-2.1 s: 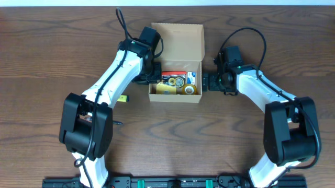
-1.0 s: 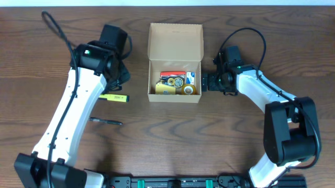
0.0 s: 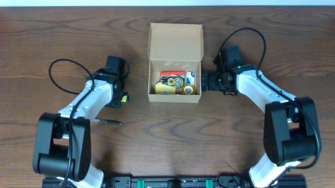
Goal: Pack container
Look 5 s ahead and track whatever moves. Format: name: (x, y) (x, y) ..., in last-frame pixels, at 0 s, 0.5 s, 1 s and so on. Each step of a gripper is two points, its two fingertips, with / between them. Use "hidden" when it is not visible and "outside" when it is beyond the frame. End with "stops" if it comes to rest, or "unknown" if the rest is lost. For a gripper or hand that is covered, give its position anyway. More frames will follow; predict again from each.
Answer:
yellow highlighter: (114, 98) (114, 97) (115, 95) hidden hidden hidden hidden hidden (170, 74) stops
robot's left gripper: (113, 102)/(116, 90) (114, 100)/(115, 94) (116, 94)/(117, 91) (115, 66)/(119, 66) (153, 39)/(155, 43) (173, 58)/(173, 62) (173, 66)/(173, 70) (172, 65)/(172, 71) (170, 62)/(170, 72) (163, 43)/(169, 57) (122, 74)/(135, 76)

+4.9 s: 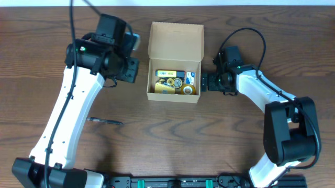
black pen: (105, 121) (105, 121) (105, 121) (105, 121) (105, 121) (105, 115) (104, 92) (103, 74) hidden hidden hidden
robot's left gripper: (124, 69)/(137, 73) (111, 107)/(123, 103) (98, 135)/(104, 124) (100, 126)/(103, 113) (104, 125)/(107, 114) (107, 124)/(108, 122) (109, 124)/(109, 123) (112, 61)/(113, 61) (159, 58)/(159, 58) (170, 78)/(170, 79) (172, 86)/(172, 87)

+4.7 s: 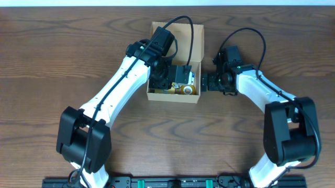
robot's left gripper: (170, 81)/(170, 82) (171, 87)/(171, 88) (169, 85)/(167, 89) (169, 82)/(169, 83) (153, 36)/(153, 37) (110, 27)/(111, 28) (115, 32)/(115, 32) (124, 39)/(124, 39) (139, 33)/(139, 33) (142, 39)/(143, 39) (152, 38)/(152, 38)
robot's right gripper: (202, 85)/(224, 86) (202, 85)/(224, 86) (202, 85)/(224, 86) (202, 85)/(224, 86) (202, 85)/(224, 86) (202, 85)/(224, 86) (202, 85)/(224, 86) (201, 81)/(223, 82) (227, 56)/(227, 56) (218, 49)/(218, 49) (197, 37)/(197, 37)

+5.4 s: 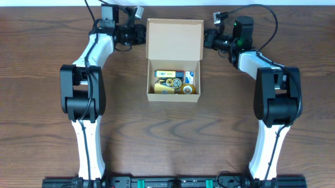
cardboard box with hinged lid: (174, 60) (174, 65) (173, 72) (171, 80) (171, 80) (171, 80) (170, 81) stops
robot's left gripper: (156, 34)/(156, 34) (151, 23)/(152, 23) (149, 35)/(149, 35) (149, 54)/(149, 54) (152, 62)/(153, 62) (154, 63)/(155, 63) (151, 79)/(152, 80) (152, 92)/(153, 92) (153, 95)/(153, 95) (141, 70)/(141, 70) (128, 121)/(128, 121)
robot's right gripper: (192, 34)/(192, 34) (190, 23)/(190, 23) (177, 39)/(177, 39) (174, 43)/(174, 43) (189, 30)/(189, 30) (205, 18)/(205, 18) (190, 65)/(190, 65) (188, 86)/(188, 86) (188, 85)/(188, 85) (195, 43)/(195, 43) (199, 112)/(199, 112)

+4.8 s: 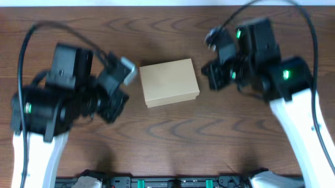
robot's left gripper: (127, 97)/(128, 98) (125, 137)/(138, 148) (114, 133)/(137, 147) (92, 115)/(121, 126) (91, 118)/(117, 118) stops
robot's right gripper: (201, 73)/(201, 73) (197, 145)/(214, 135) (196, 150)/(217, 145) (196, 150)/(217, 145) (196, 150)/(217, 146) (196, 150)/(217, 146) (196, 150)/(217, 146) (197, 146)/(219, 139) (204, 143)/(225, 126) stops

